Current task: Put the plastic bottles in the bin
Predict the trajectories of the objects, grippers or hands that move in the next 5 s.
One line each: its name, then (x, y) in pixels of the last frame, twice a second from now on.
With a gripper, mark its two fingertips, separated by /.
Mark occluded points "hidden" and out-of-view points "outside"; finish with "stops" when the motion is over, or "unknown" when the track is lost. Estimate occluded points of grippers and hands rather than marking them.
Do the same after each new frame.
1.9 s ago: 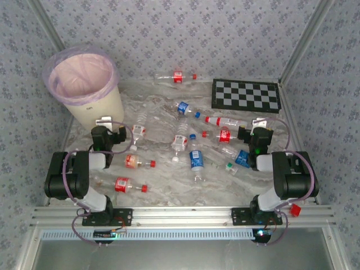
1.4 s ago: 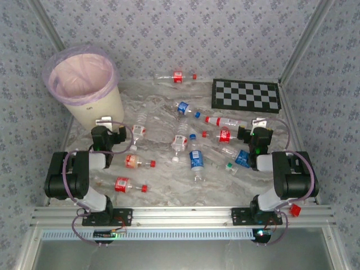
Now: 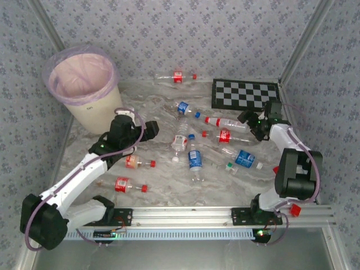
clear bottle with green cap: (217, 160) (217, 160) (216, 161) (215, 165) (214, 167) (214, 167) (214, 167) (216, 143) (212, 123) (204, 119) (202, 115)
blue-label bottle with white cap: (241, 157) (240, 157) (237, 157) (228, 156) (227, 155) (227, 155) (227, 155) (227, 153) stops
robot's left gripper: (137, 128)/(155, 124) (146, 136)/(163, 131) (158, 133)/(174, 129) (161, 135)/(176, 131) (162, 135)/(178, 132) (149, 133)/(165, 129) (149, 134)/(164, 129) (151, 131)/(165, 126) (182, 128)/(191, 130) (199, 132)/(207, 134) (201, 130)/(205, 131)
robot's right gripper: (240, 119)/(252, 131) (241, 134)/(256, 145) (236, 152)/(254, 162) (223, 153)/(242, 158) (212, 168)/(232, 165) (209, 173)/(217, 155) (209, 173)/(214, 158) (212, 156)/(218, 147) (210, 122)/(217, 125) (204, 118)/(210, 121) (203, 113)/(213, 119)

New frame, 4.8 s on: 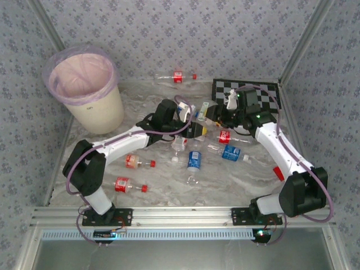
clear bottle with green cap: (203, 117) (186, 101) (129, 51) hidden hidden hidden hidden hidden hidden hidden hidden
robot's left gripper: (202, 131)/(205, 131) (192, 118)/(196, 118) (104, 61)/(110, 59) (86, 83)/(92, 80) (82, 89)/(98, 83) (72, 81)/(93, 73) (79, 74)/(102, 67) (111, 78)/(134, 76) (145, 78)/(164, 78) (164, 76)/(179, 68) (170, 87)/(178, 73)
robot's right gripper: (205, 115)/(211, 118) (214, 99)/(228, 109) (218, 109)/(233, 117) (212, 107)/(228, 115) (202, 80)/(213, 94) (190, 73)/(196, 86) (195, 72)/(199, 84) (197, 74)/(199, 82) (196, 75)/(198, 80) (210, 63)/(215, 73) (217, 52)/(226, 60)

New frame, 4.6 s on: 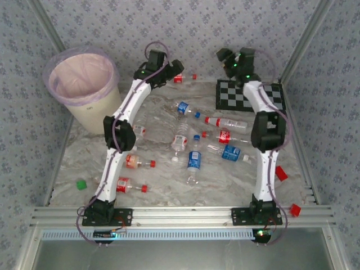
robot's left gripper: (166, 79)/(180, 69) (170, 89)/(177, 75) (165, 86)/(166, 73) (164, 83)/(163, 73) (163, 81)/(163, 78) (167, 75)/(167, 72) (175, 65)/(178, 56) (166, 87)/(170, 76) (164, 84)/(164, 72) (162, 82)/(161, 78) (162, 81)/(162, 78)
robot's right gripper: (218, 54)/(223, 64) (219, 58)/(229, 66) (238, 74)/(249, 81) (241, 89)/(252, 97) (242, 94)/(254, 102) (245, 96)/(257, 103) (244, 102)/(257, 109) (244, 106)/(257, 113) (244, 111)/(256, 119) (244, 115)/(256, 123) (244, 115)/(256, 123)

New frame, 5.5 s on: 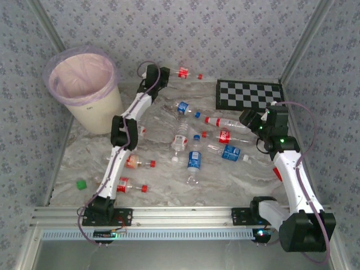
red-label cola bottle: (181, 73) (204, 53) (148, 41) (81, 60) (88, 76) hidden hidden hidden hidden hidden hidden
blue-label bottle with white cap: (228, 152) (228, 152) (228, 152) (228, 152) (228, 152) (228, 152) (227, 152) (226, 151) (225, 150) (221, 147) (212, 139)
robot's left gripper: (168, 73)/(168, 71) (187, 47)/(188, 45) (131, 32)/(133, 31) (63, 53)/(66, 51) (90, 75)/(93, 74) (90, 87)/(105, 83) (93, 67)/(115, 67) (140, 109)/(158, 113) (152, 125)/(165, 130) (156, 126)/(169, 131) (187, 117)/(198, 125)
robot's right gripper: (244, 115)/(256, 123) (244, 114)/(256, 122) (241, 119)/(253, 126) (237, 120)/(249, 126) (235, 123)/(247, 129) (228, 126)/(243, 131) (244, 130)/(260, 141) (238, 152)/(244, 167) (233, 144)/(236, 162) (233, 141)/(235, 152) (228, 122)/(235, 128)

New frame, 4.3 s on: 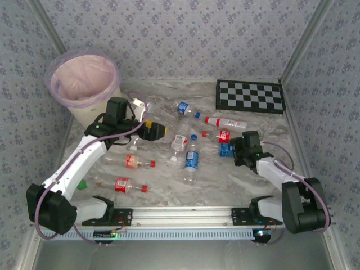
blue-label bottle with white cap: (224, 150) (216, 142) (207, 134) (191, 117) (165, 85) (110, 66) (93, 73) hidden hidden hidden hidden
Pepsi bottle with blue cap: (192, 160) (194, 160) (196, 160) (198, 160) (200, 161) stops
robot's left gripper: (154, 125)/(167, 130) (173, 118)/(186, 125) (198, 128)/(208, 136) (200, 132)/(205, 136) (180, 98)/(187, 101) (99, 64)/(109, 63) (88, 80)/(97, 78) (92, 96)/(109, 91) (83, 84)/(104, 78) (110, 66)/(135, 70) (172, 126)/(187, 137)
robot's right gripper: (232, 143)/(234, 156) (237, 134)/(241, 144) (209, 115)/(217, 116) (202, 118)/(213, 117) (218, 114)/(236, 114) (219, 122)/(236, 125) (215, 124)/(232, 128) (217, 127)/(234, 131) (213, 132)/(232, 136) (238, 125)/(248, 142) (245, 134)/(248, 151)

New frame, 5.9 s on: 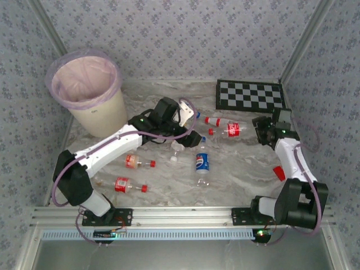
red-label cola bottle: (236, 130) (223, 133) (210, 136) (200, 131) (173, 104) (136, 72) (121, 78) (106, 84) (98, 87) stops
robot's left gripper: (186, 126)/(200, 138) (195, 126)/(208, 136) (200, 134)/(211, 140) (203, 135)/(209, 138) (181, 110)/(189, 113) (110, 67)/(120, 66) (76, 55)/(85, 52) (93, 80)/(101, 78) (87, 84)/(107, 80) (89, 71)/(115, 70) (152, 124)/(171, 129)
robot's right gripper: (254, 123)/(257, 133) (219, 120)/(227, 121) (212, 116)/(219, 116) (211, 116)/(220, 115) (222, 115)/(239, 118) (219, 122)/(235, 128) (211, 125)/(226, 131) (217, 127)/(233, 131) (218, 129)/(235, 133) (230, 123)/(244, 133) (240, 116)/(245, 134)

